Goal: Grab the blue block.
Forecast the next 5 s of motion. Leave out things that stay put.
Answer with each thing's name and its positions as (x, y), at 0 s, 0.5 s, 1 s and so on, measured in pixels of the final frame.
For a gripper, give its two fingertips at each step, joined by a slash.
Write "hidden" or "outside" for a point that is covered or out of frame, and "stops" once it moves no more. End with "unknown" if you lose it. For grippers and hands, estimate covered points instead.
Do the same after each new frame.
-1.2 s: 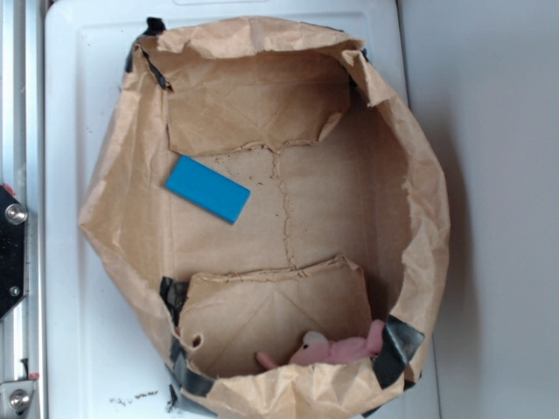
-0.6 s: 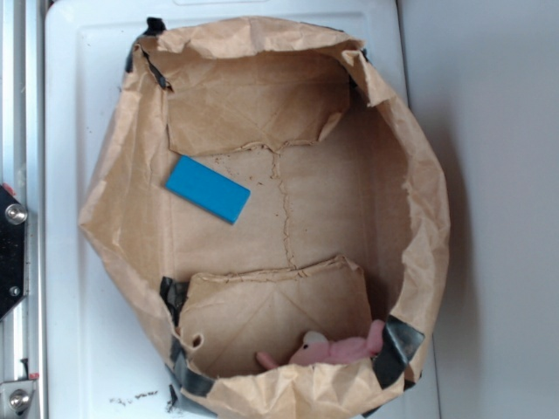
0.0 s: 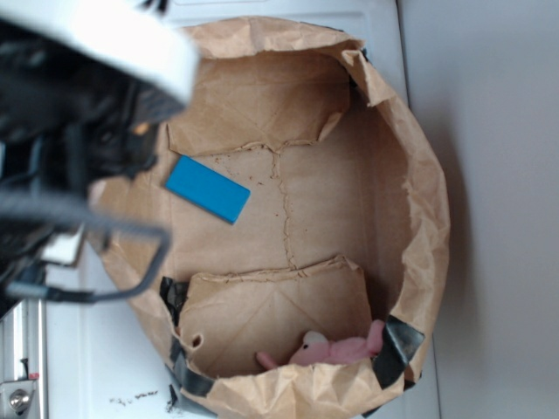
robot's right gripper: (151, 89)/(125, 211) (251, 92)/(204, 191) (295, 103)/(246, 186) (298, 148)/(246, 217) (300, 148)/(247, 217) (300, 147)/(248, 216) (291, 161)/(238, 225) (287, 165)/(233, 223) (290, 145)/(240, 201) (275, 126)/(229, 185) (263, 140)/(220, 199)

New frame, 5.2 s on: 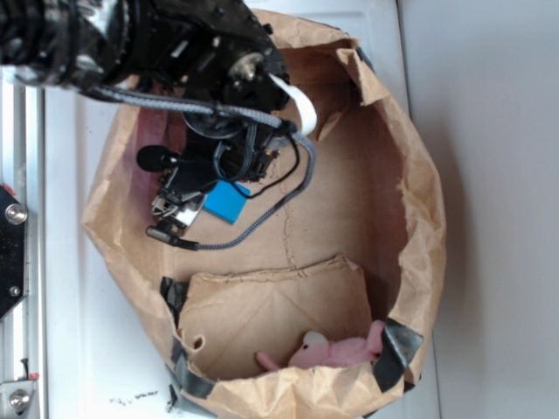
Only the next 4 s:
blue rectangular block: (208, 189) (212, 185) (215, 183) (216, 182) (211, 175) (211, 174) (212, 168) (184, 184) hidden
robot's right gripper: (265, 147)/(222, 208) (272, 151)/(232, 213) (281, 157)/(242, 219) (282, 163)/(242, 225) (275, 185)/(241, 249) (274, 189)/(242, 250) (267, 195)/(246, 231) (254, 191)/(234, 229) (285, 234)/(286, 284)

